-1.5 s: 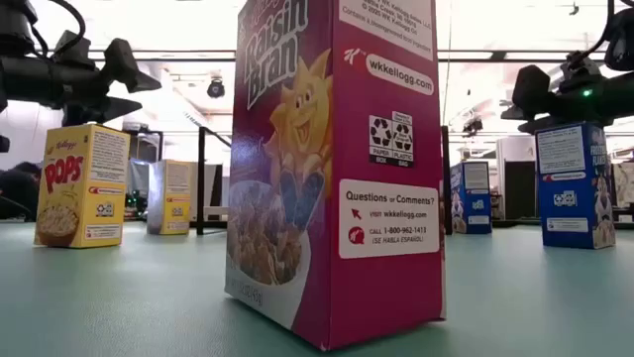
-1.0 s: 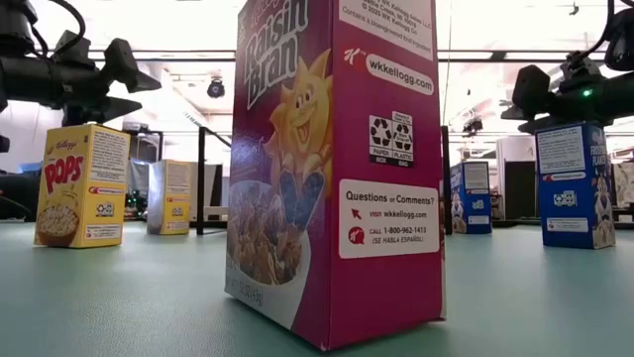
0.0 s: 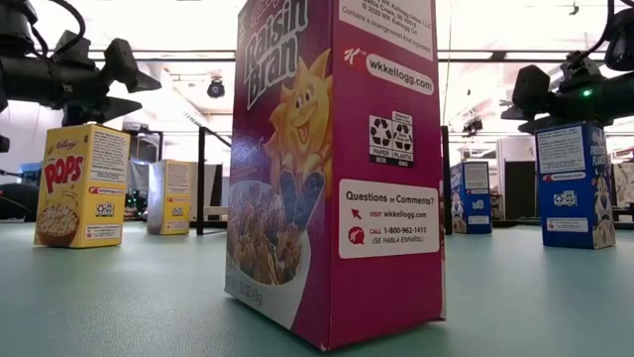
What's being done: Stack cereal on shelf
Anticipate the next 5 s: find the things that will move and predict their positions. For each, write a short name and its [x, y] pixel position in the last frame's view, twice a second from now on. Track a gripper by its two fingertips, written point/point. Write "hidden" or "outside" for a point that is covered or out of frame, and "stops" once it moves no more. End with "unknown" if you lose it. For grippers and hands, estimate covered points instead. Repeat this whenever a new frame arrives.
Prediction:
robot's right gripper: [501, 131]/[518, 139] [501, 131]/[518, 139] [501, 131]/[518, 139] [501, 131]/[518, 139] [501, 128]/[518, 139] [494, 127]/[508, 140] [483, 124]/[493, 140] [484, 122]/[494, 140] [479, 90]/[480, 112] [501, 77]/[498, 98] [511, 48]/[501, 75]

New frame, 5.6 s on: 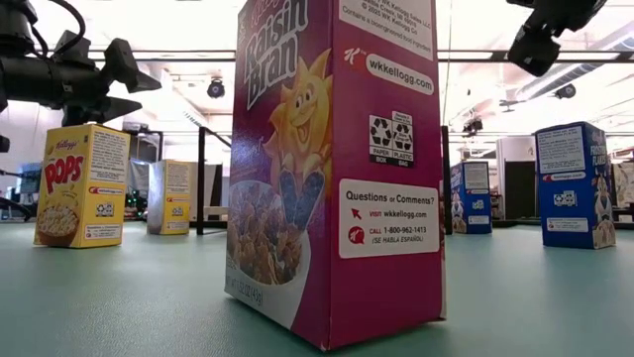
blue Frosted Flakes cereal box: [575, 185] [575, 185] [575, 185] [575, 185] [575, 185] [574, 186] [572, 186] [571, 186] [532, 160] [472, 123] hidden
robot's right gripper: [514, 47]/[501, 74] [545, 86]/[521, 103] [577, 90]/[541, 108] [601, 109]/[560, 124] [568, 112]/[531, 124] [584, 112]/[541, 125] [600, 140]/[546, 147] [593, 160]/[556, 166] [555, 135]/[535, 141] [434, 84]/[427, 84] [419, 112]/[417, 110]

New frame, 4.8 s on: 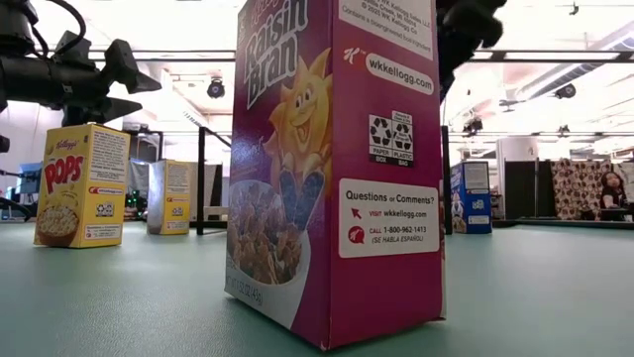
robot's right gripper: [419, 93]/[416, 92] [415, 140]/[412, 137] [398, 150]/[396, 147] [397, 158]/[395, 154] [401, 162]/[400, 159] [394, 162]/[393, 159] [386, 159]/[386, 155] stops

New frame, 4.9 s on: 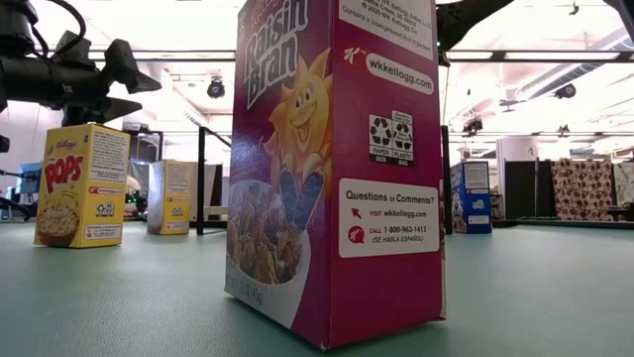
robot's right gripper: [389, 159]/[388, 157] [385, 158]/[385, 157] [388, 158]/[387, 155] [385, 148]/[385, 146] [383, 155]/[383, 153] [392, 152]/[391, 151] [390, 152]/[389, 150] [389, 151]/[388, 150] [387, 150]/[386, 149] [388, 135]/[388, 134] [385, 99]/[373, 100]

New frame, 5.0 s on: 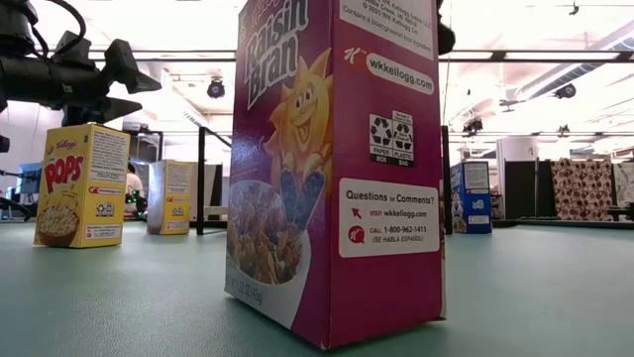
robot's right gripper: [385, 99]/[373, 100] [375, 124]/[342, 120] [364, 137]/[318, 126] [360, 153]/[310, 139] [362, 163]/[326, 155] [350, 137]/[330, 133] [355, 127]/[344, 124] [348, 149]/[337, 142] [345, 150]/[334, 142] [343, 149]/[334, 140] [338, 159]/[328, 149]

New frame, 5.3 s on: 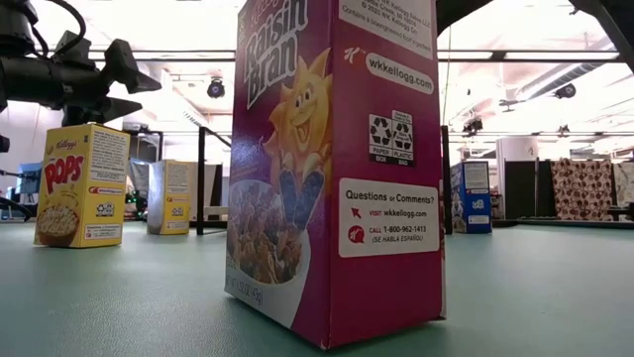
robot's right gripper: [341, 160]/[333, 152] [345, 162]/[336, 155] [353, 165]/[347, 157] [342, 162]/[336, 153] [343, 154]/[335, 143] [338, 151]/[329, 138] [341, 159]/[332, 148] [347, 162]/[336, 152] [345, 164]/[337, 156] [349, 165]/[343, 157] [349, 164]/[343, 156]

